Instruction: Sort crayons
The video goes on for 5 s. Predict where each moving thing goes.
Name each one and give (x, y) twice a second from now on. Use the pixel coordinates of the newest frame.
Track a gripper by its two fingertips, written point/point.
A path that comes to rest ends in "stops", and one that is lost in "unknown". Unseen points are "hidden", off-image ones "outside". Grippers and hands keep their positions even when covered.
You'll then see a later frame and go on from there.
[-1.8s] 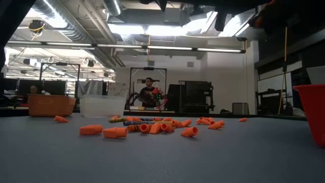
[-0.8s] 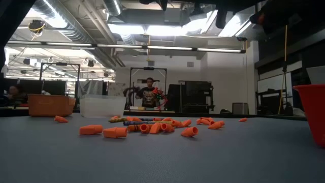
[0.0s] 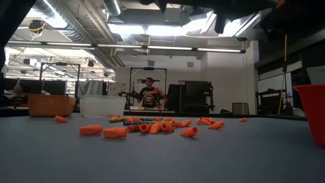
orange crayon: (142, 128) (142, 128) (142, 128) (142, 128) (142, 128) (142, 128) (142, 128) (139, 127) (134, 127) (135, 119) (138, 100)
robot's left gripper: outside (260, 38)/(264, 26) (219, 80)/(221, 71) (200, 92)/(202, 86) (158, 106)/(158, 102) (150, 106)/(150, 104) (151, 111)/(152, 111) (141, 128)/(143, 130) (136, 132)/(136, 133) (136, 133)/(136, 133) (144, 112)/(144, 112)
robot's right gripper: (268, 18)/(266, 20) (303, 30)/(299, 33) outside outside outside outside outside/(314, 55) outside/(314, 55) outside/(314, 56) outside/(309, 56) outside/(308, 55)

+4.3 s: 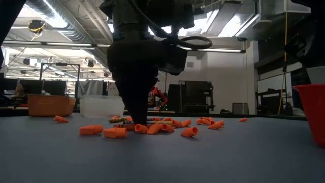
orange crayon: (134, 127) (137, 108) (140, 89) (129, 82) (115, 86) (110, 89) (107, 114) stops
robot's left gripper: (136, 133)/(136, 133) (137, 129)/(137, 129) (145, 89)/(145, 89) (126, 84)/(126, 84) (110, 85)/(110, 85) (109, 85)/(110, 86) (111, 85)/(114, 86) (130, 83)/(132, 84) (140, 76)/(141, 76) (136, 100)/(136, 100) (132, 120)/(132, 120)
robot's right gripper: outside/(313, 56) outside/(308, 56) outside/(306, 55) outside/(302, 56) outside/(302, 56) outside/(302, 56) outside/(302, 56) outside/(302, 56) (312, 41)/(290, 55) (307, 41)/(287, 55) (307, 41)/(287, 55)

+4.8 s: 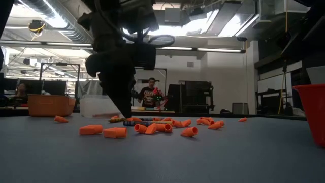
blue crayon: (141, 124) (138, 119) (136, 114) (134, 110) (60, 58) hidden hidden hidden hidden hidden hidden
robot's left gripper: (130, 117)/(129, 117) (127, 128)/(126, 129) (124, 129)/(124, 129) (120, 112)/(119, 112) (58, 62)/(57, 61) outside outside outside outside outside outside
robot's right gripper: (307, 41)/(286, 55) (307, 41)/(286, 55) (289, 40)/(272, 49) (238, 45)/(232, 53) (213, 56)/(212, 61) (189, 58)/(188, 63) (165, 57)/(166, 61) (145, 87)/(147, 88) (151, 103)/(153, 102) (157, 111)/(159, 110) (159, 123)/(159, 121)

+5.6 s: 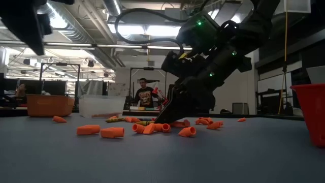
yellow crayon: (153, 123) (153, 123) (151, 123) (136, 106) (124, 85) (113, 65) (116, 60) (116, 60) (105, 75) (85, 72) (65, 70)
orange eraser cap: (176, 124) (176, 124) (174, 123) (155, 106) (141, 86) (128, 66) (125, 59) (126, 60) (145, 104) (153, 121) (153, 121)
robot's left gripper: (42, 56)/(39, 52) (71, 64)/(69, 61) (80, 67)/(80, 65) (81, 67)/(80, 65) (98, 57)/(95, 54) (99, 57)/(97, 55) (98, 57)/(97, 55) (98, 56)/(98, 56) (91, 69)/(90, 69) (78, 70)/(78, 71) (55, 60)/(55, 61)
robot's right gripper: (158, 127)/(158, 125) (162, 131)/(163, 131) (157, 126)/(157, 126) (141, 108)/(141, 108) (123, 83)/(123, 83) (111, 60)/(111, 61) (108, 52)/(108, 53) (108, 53)/(109, 54) (121, 79)/(124, 82) (140, 103)/(142, 104) (140, 102)/(141, 103)

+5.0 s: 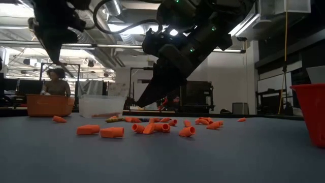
yellow crayon: (65, 70) (46, 82) hidden hidden hidden hidden hidden hidden hidden hidden hidden
blue crayon: (151, 119) (151, 119) (151, 119) (151, 119) (152, 119) (153, 118) (154, 116) (153, 114) (150, 110) (132, 90) (117, 71)
robot's left gripper: (55, 60)/(55, 61) (41, 71)/(42, 72) (44, 72)/(49, 76) (63, 78)/(68, 80) (64, 78)/(69, 80) (64, 78)/(69, 80) (64, 78)/(69, 80) (71, 78)/(76, 80) (101, 73)/(104, 73) (115, 63)/(115, 61) (110, 61)/(108, 57)
robot's right gripper: (140, 102)/(141, 103) (140, 102)/(141, 103) (140, 103)/(142, 104) (146, 102)/(147, 102) (162, 111)/(164, 111) (170, 123)/(171, 122) (168, 123)/(169, 123) (168, 123)/(168, 123) (165, 113)/(165, 113) (150, 102)/(150, 102) (127, 76)/(127, 76)

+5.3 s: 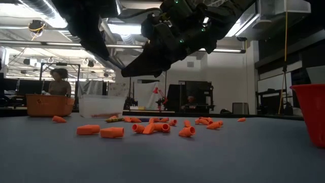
blue crayon: (115, 62) (115, 62) (115, 62) (116, 63) (71, 47) hidden hidden hidden hidden hidden hidden
robot's left gripper: (109, 61)/(108, 57) (109, 61)/(108, 58) (109, 59)/(109, 59) (109, 60)/(109, 59) (83, 50)/(82, 49) outside outside outside outside outside outside
robot's right gripper: (124, 70)/(124, 71) (124, 70)/(124, 71) (124, 71)/(124, 71) (124, 71)/(125, 73) (140, 94)/(142, 95) (146, 99)/(147, 100) (149, 101)/(151, 101) (158, 105)/(161, 105) (160, 106)/(160, 106) (161, 112)/(161, 111) (161, 119)/(161, 118)

